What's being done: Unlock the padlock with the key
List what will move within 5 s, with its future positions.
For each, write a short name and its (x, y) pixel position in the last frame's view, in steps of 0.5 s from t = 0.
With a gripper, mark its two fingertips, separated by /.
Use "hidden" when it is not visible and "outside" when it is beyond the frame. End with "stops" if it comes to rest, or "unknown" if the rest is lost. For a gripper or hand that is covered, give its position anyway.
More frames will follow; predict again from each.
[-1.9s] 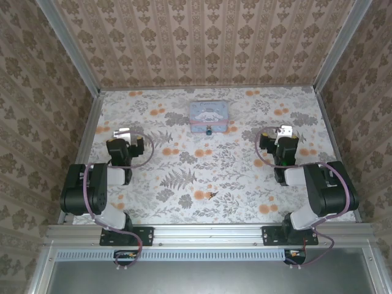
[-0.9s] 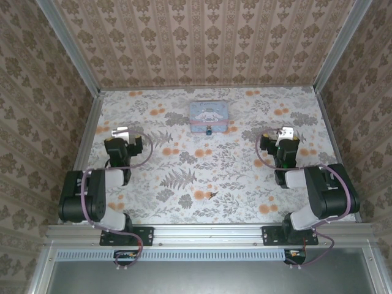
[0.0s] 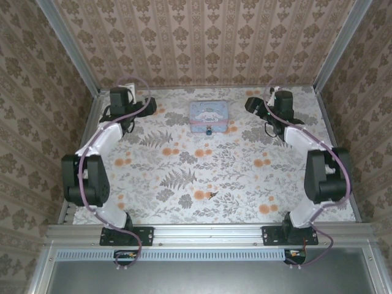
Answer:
light blue tin box: (209, 117) (209, 117) (209, 117) (207, 120) (207, 134) (207, 144) (208, 148) stops
small blue padlock: (209, 132) (209, 132) (209, 132) (207, 135) (207, 150) (208, 160) (208, 165) stops
robot's left gripper: (132, 106)/(152, 103) (175, 112)/(189, 107) (186, 113)/(199, 108) (190, 116)/(203, 112) (190, 132)/(205, 129) (188, 144)/(204, 142) (189, 146)/(206, 144) (176, 141)/(192, 136) (165, 140)/(182, 136) (158, 154)/(175, 149) (160, 157)/(177, 152)
robot's right gripper: (249, 102)/(263, 108) (228, 106)/(239, 114) (218, 110)/(227, 117) (219, 113)/(225, 117) (221, 129)/(227, 133) (219, 141)/(226, 145) (218, 144)/(229, 151) (231, 136)/(247, 144) (237, 136)/(253, 141) (222, 179)/(235, 178) (212, 194)/(224, 191)

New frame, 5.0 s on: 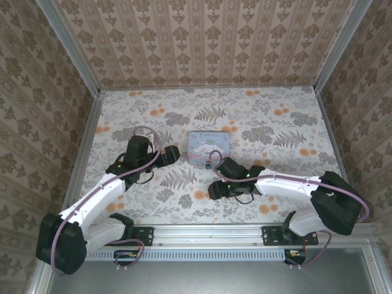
robot's right gripper: (212, 194)/(224, 191) (207, 200)/(220, 198) (200, 199)/(212, 196) (204, 195)/(216, 191) (202, 199)/(213, 197) (199, 201)/(209, 199) (191, 197)/(202, 194) (205, 195)/(215, 188) (208, 198)/(216, 189) (206, 197)/(213, 189) (208, 193)/(211, 190)

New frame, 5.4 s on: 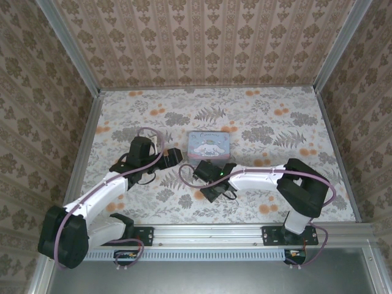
small metal keys: hidden hidden (209, 177) (210, 173) (211, 173) (210, 173) (210, 171) (209, 169) (209, 167) (209, 165) (208, 162)
robot's left gripper: (164, 160)/(180, 155) (172, 162)/(187, 156) (192, 161)/(201, 158) (198, 156)/(205, 154) (197, 156)/(207, 154) (201, 155)/(207, 154) (204, 157)/(208, 155) (206, 157)/(210, 156) stops
robot's right gripper: (209, 192)/(210, 191) (211, 185)/(212, 185) (208, 173)/(209, 173) (209, 169)/(209, 169) (210, 168)/(210, 168) (209, 169)/(209, 169) (208, 166)/(208, 166) (207, 165)/(208, 165) (208, 163)/(208, 163) (208, 162)/(208, 162) (218, 157)/(223, 159)

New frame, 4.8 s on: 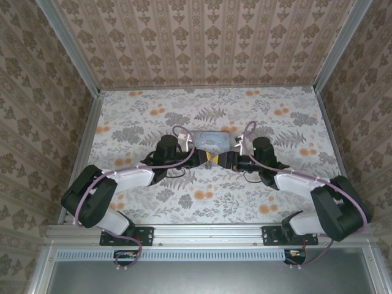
small metal keys: (209, 162) (207, 161) (207, 156) (207, 154) (208, 154) (207, 156) (208, 160) (211, 163) (214, 161) (212, 159) hidden
robot's left gripper: (210, 157)/(210, 157) (207, 155)/(207, 155) (207, 148)/(207, 148) (208, 148)/(208, 148) (208, 148)/(208, 148) (209, 148)/(209, 148) (192, 144)/(199, 139) (190, 151)/(197, 145) (199, 150)/(205, 143) (202, 153)/(208, 146) (203, 153)/(208, 146)
robot's right gripper: (213, 160)/(218, 161) (219, 156)/(223, 158) (210, 157)/(212, 158) (208, 154)/(210, 155) (208, 155)/(209, 156) (207, 156)/(207, 156) (210, 160)/(210, 160) (213, 160)/(214, 160) (214, 161)/(214, 161) (212, 158)/(212, 158) (209, 160)/(210, 159)

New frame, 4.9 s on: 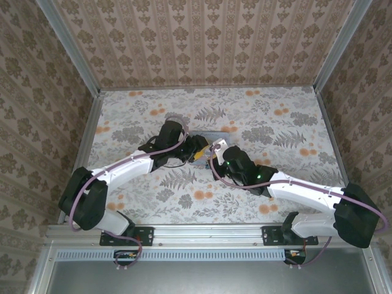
small metal keys: hidden hidden hidden hidden hidden hidden (203, 159) (199, 147) (198, 138) stops
robot's left gripper: (203, 152)/(208, 145) (201, 153)/(207, 146) (201, 154)/(206, 148) (203, 154)/(207, 149) (205, 154)/(206, 152) (207, 155)/(207, 154) (204, 154)/(204, 154) (196, 140)/(196, 140) (197, 132)/(197, 132) (198, 126)/(198, 126) (199, 127)/(199, 127)
robot's right gripper: (209, 159)/(210, 159) (209, 160)/(210, 160) (210, 160)/(210, 159) (206, 158)/(206, 158) (206, 159)/(207, 158) (206, 159)/(207, 159) (206, 159)/(222, 149) (212, 148)/(227, 150) (206, 132)/(211, 137) (203, 132)/(204, 134) (203, 134)/(204, 135)

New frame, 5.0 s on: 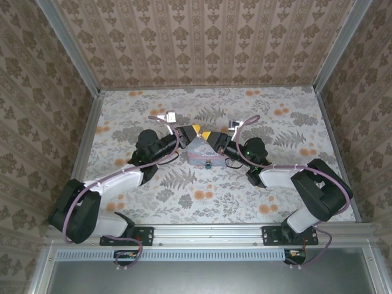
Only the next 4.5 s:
small metal keys: (199, 135) (200, 138) (201, 138) (201, 139) (202, 139) stops
robot's left gripper: (199, 127)/(199, 127) (201, 129)/(201, 129) (203, 130)/(203, 130) stops

